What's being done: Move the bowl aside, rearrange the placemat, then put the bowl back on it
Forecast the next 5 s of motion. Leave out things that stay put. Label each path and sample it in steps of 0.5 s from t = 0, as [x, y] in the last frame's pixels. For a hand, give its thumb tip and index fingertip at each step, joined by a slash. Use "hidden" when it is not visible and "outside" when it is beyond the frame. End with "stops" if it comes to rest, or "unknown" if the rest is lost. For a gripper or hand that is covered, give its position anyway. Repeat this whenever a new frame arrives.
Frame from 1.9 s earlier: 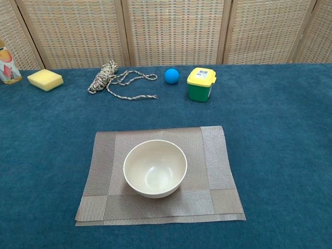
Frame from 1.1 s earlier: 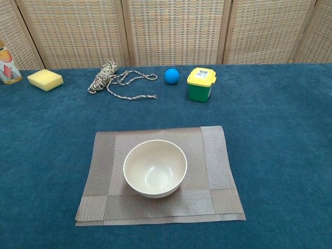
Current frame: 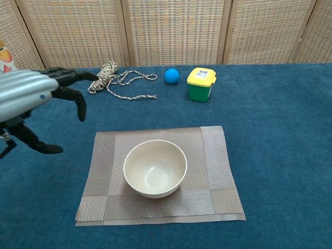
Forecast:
cream bowl: [155, 169] [155, 169] [156, 169] [155, 164] [138, 149] [86, 129] [19, 122] [2, 138] hidden hidden [0, 161]
left robot hand: [62, 150]/[82, 120] [100, 173]/[117, 148] [118, 178]/[129, 161] [129, 181]/[134, 171] [113, 170]/[115, 162] [61, 149]/[65, 142] [0, 144]/[0, 135] outside outside outside outside

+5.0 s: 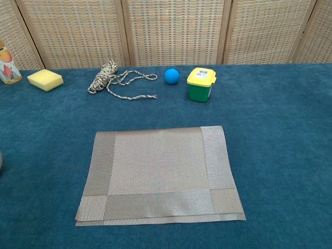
grey-brown woven placemat: [160, 177] [160, 177] [160, 177] [160, 177] [160, 177] [160, 177] [163, 176] [165, 174] [166, 173] [165, 173] [163, 172]
left robot hand: outside [1, 138]/[23, 104] [56, 174]/[77, 143] [66, 201]/[94, 166] [67, 214]/[95, 180] [76, 220]/[103, 187] [83, 216]/[107, 188] [92, 210]/[112, 189] [98, 201]/[111, 191] [99, 188]/[104, 189] [90, 143]/[94, 142]

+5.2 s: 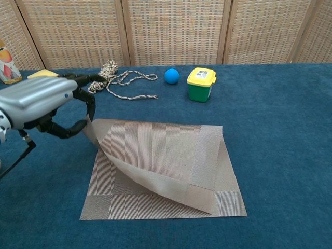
grey-brown woven placemat: [161, 171] [159, 164] [156, 134] [158, 146] stops
left robot hand: [86, 122]/[90, 121] [86, 71]/[89, 71] [90, 59]/[93, 50] [80, 78]/[91, 37] [13, 98]/[29, 37] outside outside outside outside outside outside
right robot hand: outside outside outside outside outside outside [300, 154]/[272, 66] [250, 190]/[222, 110] [232, 208]/[206, 136] [228, 210]/[205, 144] [226, 208]/[205, 144]

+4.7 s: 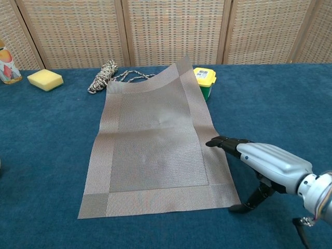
grey-brown woven placemat: [159, 148] [157, 147] [155, 140] [153, 134] [153, 133] [153, 133] [153, 135] [159, 141] [186, 157] [230, 171] [233, 161]
right robot hand: [229, 209]/[206, 144] [224, 208]/[204, 143] [222, 189]/[206, 133] [220, 172]/[208, 130] [218, 164]/[212, 139] [220, 157]/[218, 148] [223, 152]/[221, 149] [239, 147]/[237, 143] [282, 147]/[277, 140] [324, 148]/[319, 142] [321, 123]/[315, 118]

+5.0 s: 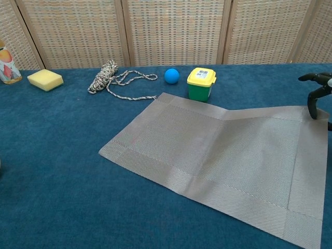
grey-brown woven placemat: [233, 161] [229, 162] [228, 162] [228, 162] [228, 162] [228, 162] [228, 162] [229, 162] [229, 162] [231, 162] [223, 163]
left robot hand: outside outside [0, 96]/[8, 35] [64, 120]/[91, 65] [98, 144]/[134, 95] [99, 155]/[135, 110] [99, 160]/[134, 117] [112, 151]/[143, 117] [120, 144]/[148, 116] [128, 135]/[136, 129] [119, 133]/[123, 132]

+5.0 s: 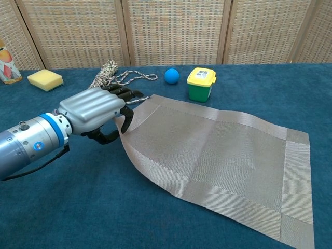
cream bowl: hidden hidden [0, 164] hidden [0, 164] [0, 164] [0, 164] [0, 164] [0, 162] [1, 156] [17, 139]
grey-brown woven placemat: [223, 163] [207, 174] [205, 182] [199, 187] [196, 189] stops
left robot hand: [119, 133]/[123, 132] [101, 160]/[105, 160] [103, 191]/[108, 192] [83, 211]/[130, 170] [20, 187]/[71, 122] outside outside outside outside outside outside

